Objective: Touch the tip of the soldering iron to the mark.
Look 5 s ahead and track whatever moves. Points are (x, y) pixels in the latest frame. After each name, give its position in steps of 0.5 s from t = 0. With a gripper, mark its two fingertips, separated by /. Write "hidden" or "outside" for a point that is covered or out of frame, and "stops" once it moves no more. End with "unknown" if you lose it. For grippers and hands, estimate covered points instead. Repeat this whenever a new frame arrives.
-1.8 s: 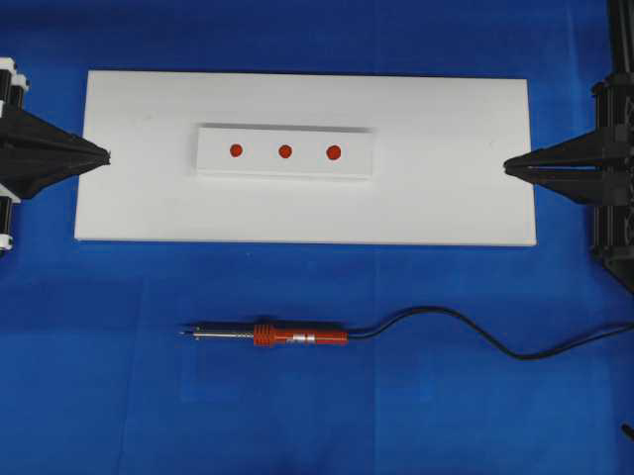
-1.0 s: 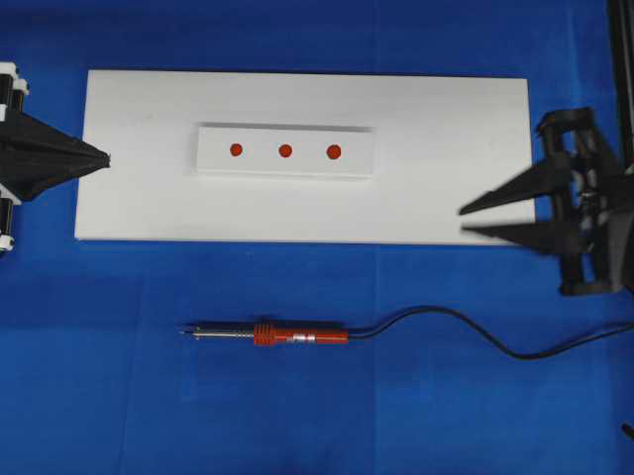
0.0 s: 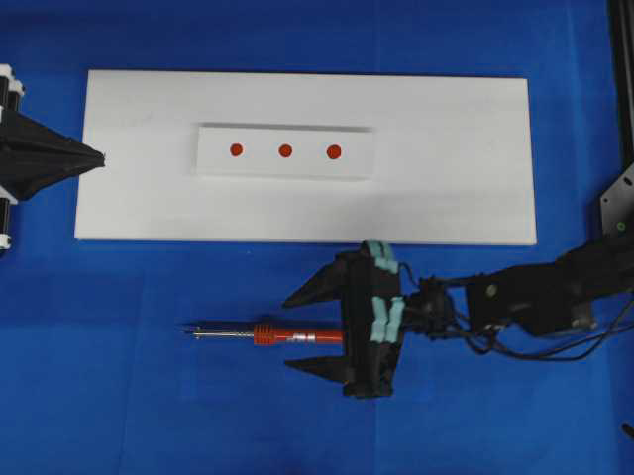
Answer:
red-handled soldering iron: (267, 335) (267, 335) (268, 336) (279, 337) (291, 336) (299, 284) (305, 181) (317, 127) (348, 133) (345, 129) (339, 129)
robot's right gripper: (291, 367)/(293, 304) (282, 370)/(290, 314) (285, 345)/(286, 337) (292, 346)/(292, 338) (321, 345)/(320, 335) (320, 304)/(319, 294) (332, 168)/(332, 159) (338, 135)/(339, 126) (368, 142)/(369, 133) (365, 137)/(366, 129) (364, 137)/(365, 128)

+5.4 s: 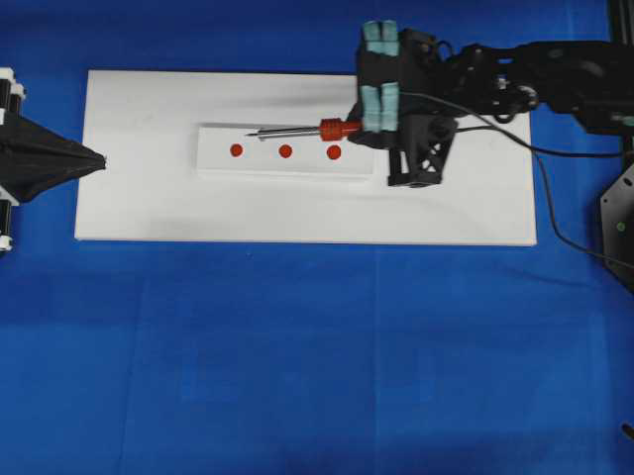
red-handled soldering iron: (335, 130) (317, 143) (315, 144) (315, 144) (315, 144) (315, 144) (317, 139) (323, 116) (334, 113) (374, 116) (382, 117)
robot's right gripper: (354, 138)/(354, 129) (334, 150)/(334, 142) (332, 150)/(333, 142) (333, 151)/(333, 144) (333, 152)/(333, 144) (333, 152)/(333, 144) (335, 150)/(336, 142) (346, 120)/(346, 111) (351, 120)/(352, 111) (399, 124)/(399, 115) (405, 126)/(405, 117)

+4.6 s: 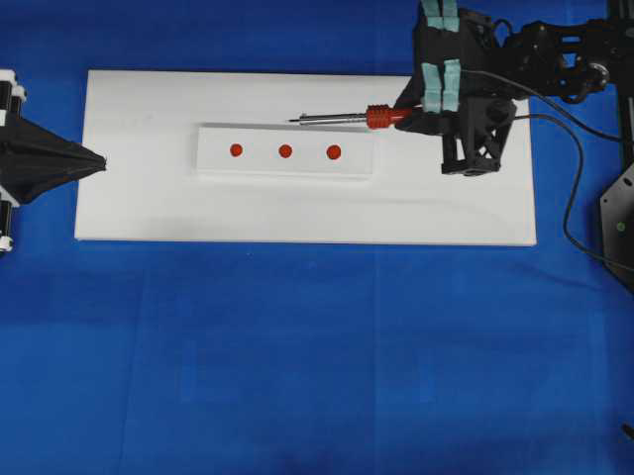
red-handled soldering iron: (381, 117) (382, 117) (383, 117) (382, 120) (372, 135) (369, 142) (368, 145) (368, 145) (368, 145) (369, 136) (383, 129)
robot's right gripper: (403, 125)/(403, 116) (405, 126)/(405, 117) (405, 126)/(405, 117) (404, 127)/(404, 119) (390, 144)/(391, 136) (386, 151)/(386, 144) (386, 153)/(386, 145) (386, 154)/(387, 146) (386, 153)/(386, 146) (388, 150)/(388, 142) (397, 125)/(397, 116)

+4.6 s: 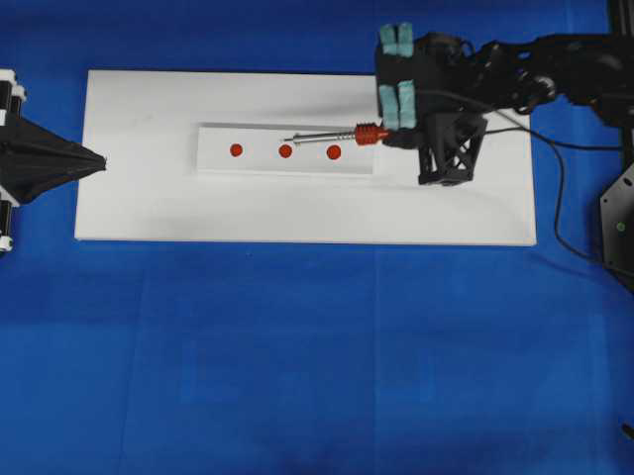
red-handled soldering iron: (369, 134) (388, 128) (406, 122) (428, 122) (439, 124) (437, 125) (429, 136) (420, 146) stops
robot's right gripper: (389, 143)/(389, 135) (397, 125)/(397, 116) (415, 125)/(415, 116) (459, 133)/(459, 124) (461, 133)/(462, 124) (461, 133)/(462, 124) (453, 147)/(453, 139) (438, 155)/(439, 147) stops

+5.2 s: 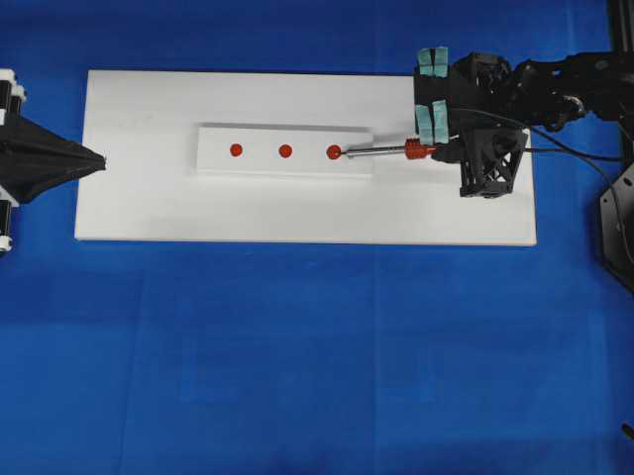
red-handled soldering iron: (418, 148) (426, 171) (433, 194) (436, 224) (421, 280) (334, 295) (286, 300) (283, 310) (282, 318) stops
robot's right gripper: (437, 158)/(438, 150) (449, 131)/(449, 122) (453, 132)/(454, 123) (464, 251)/(463, 242) (451, 301)/(450, 292) (344, 303)/(345, 293) (305, 306)/(306, 296) (303, 316)/(303, 307) (299, 326)/(299, 318) (298, 349)/(304, 293) (304, 345)/(311, 280)

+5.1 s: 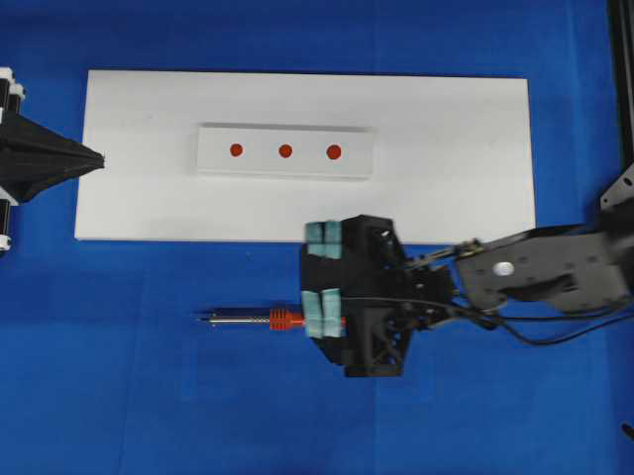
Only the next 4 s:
robot's right gripper: (313, 343)/(320, 274) (308, 274)/(319, 206) (322, 164)/(343, 100) (412, 161)/(429, 91) (503, 174)/(515, 106) (512, 181)/(521, 115) stops

